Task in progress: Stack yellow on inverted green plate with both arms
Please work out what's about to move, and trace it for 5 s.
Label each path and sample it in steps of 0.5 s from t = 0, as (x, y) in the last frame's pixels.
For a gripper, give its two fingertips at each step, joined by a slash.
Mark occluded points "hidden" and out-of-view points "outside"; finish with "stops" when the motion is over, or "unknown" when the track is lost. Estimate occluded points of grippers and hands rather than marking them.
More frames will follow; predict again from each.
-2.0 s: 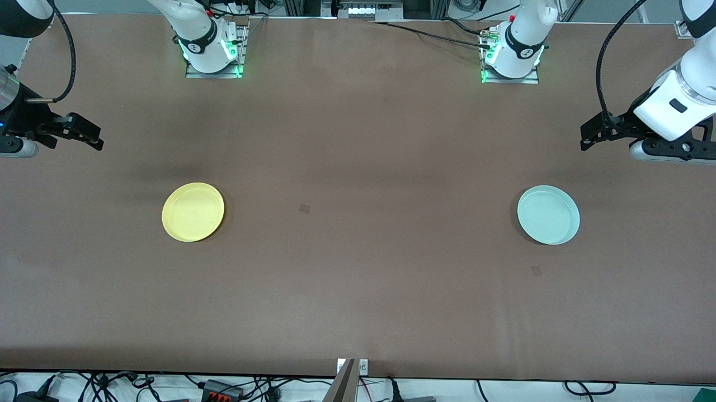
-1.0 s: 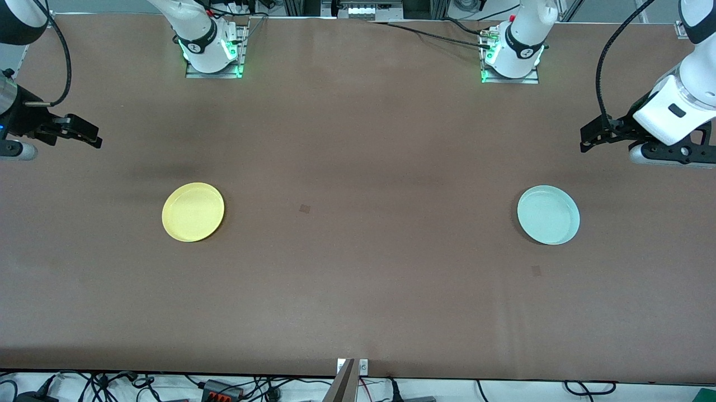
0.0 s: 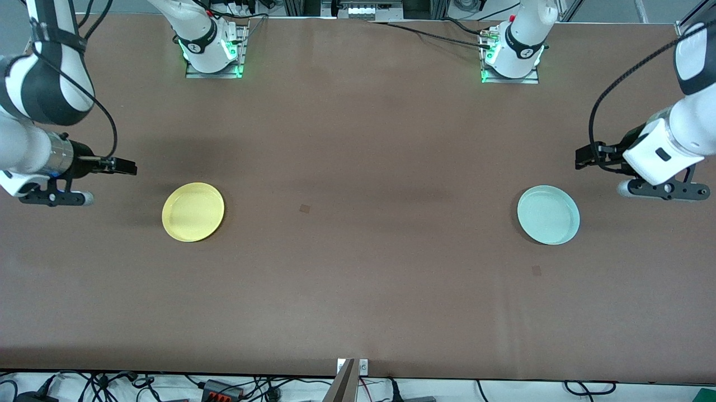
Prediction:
yellow plate: (192, 212) (192, 212) (192, 212) (192, 212) (192, 212) (192, 212) (194, 212) (191, 212) (183, 214) (178, 216) (191, 216)
pale green plate: (548, 214) (548, 214) (548, 214) (548, 214) (548, 214) (546, 214) (553, 219) (552, 224) (526, 218) (493, 212) (459, 204)
robot's left gripper: (578, 165)/(621, 169) (601, 183)/(640, 190) (589, 213)/(616, 223) (574, 218)/(595, 233) (567, 222)/(583, 235) (568, 226)/(571, 229) (574, 234)/(574, 235) (596, 243)/(597, 244) (566, 231)/(567, 231) (529, 218)/(530, 218) (479, 195)/(479, 195)
robot's right gripper: (98, 170)/(133, 171) (124, 186)/(156, 187) (142, 197)/(171, 199) (154, 200)/(175, 202) (160, 204)/(171, 205) (163, 204)/(170, 205) (166, 205)/(167, 205) (166, 206)/(166, 206) (154, 206)/(155, 207) (135, 210)/(136, 210) (151, 211)/(151, 211)

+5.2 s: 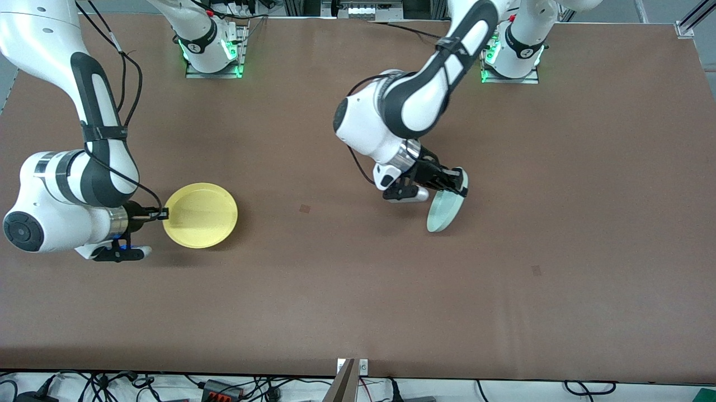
yellow plate: (200, 216) (220, 214) (235, 208) (239, 207) (246, 205) (253, 204) (276, 202) (333, 203) (371, 204) (380, 208) (382, 211)
pale green plate: (447, 201) (416, 198) (405, 193) (378, 200) (381, 207) (383, 213) (384, 214) (384, 214) (384, 214) (384, 214) hidden
robot's left gripper: (465, 194)/(466, 194) (428, 185)/(429, 184) (412, 177)/(417, 174) (363, 190)/(389, 185) (353, 206)/(384, 201) (349, 214)/(379, 211) (378, 225)/(411, 222) (452, 220)/(489, 224) (508, 202)/(549, 207) (543, 177)/(584, 187) (578, 153)/(621, 160)
robot's right gripper: (164, 211)/(165, 211) (186, 209)/(187, 209) (205, 202)/(205, 202) (207, 201)/(207, 201) (223, 199)/(224, 199) (222, 199)/(223, 199) (233, 197)/(234, 197) (299, 199)/(300, 199) (343, 196)/(343, 196) (350, 200)/(351, 200) (353, 201)/(354, 201)

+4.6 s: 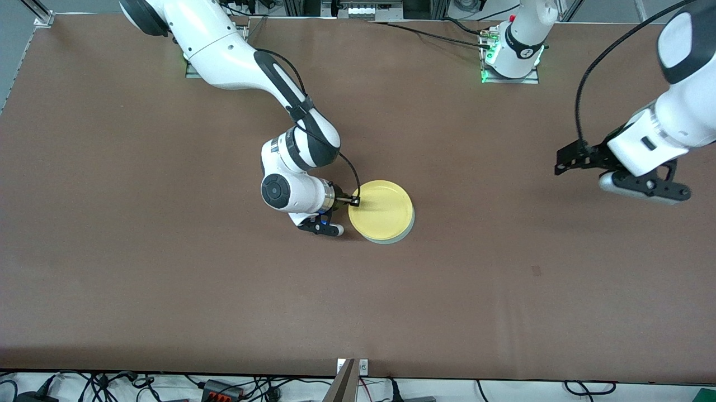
robot's left gripper: (558, 171)/(599, 179) (578, 153)/(621, 159) (583, 154)/(625, 158) (582, 154)/(625, 158) (576, 153)/(620, 158) (575, 152)/(620, 158) (575, 152)/(620, 158) (574, 151)/(618, 158) stops
robot's right gripper: (351, 200)/(351, 200) (354, 201)/(355, 201) (352, 201)/(358, 202) (305, 211)/(332, 217) (201, 224)/(236, 229) (126, 226)/(161, 232) (49, 212)/(89, 218) (19, 182)/(62, 187) (27, 161)/(70, 165) (40, 154)/(83, 156) (35, 152)/(80, 154)

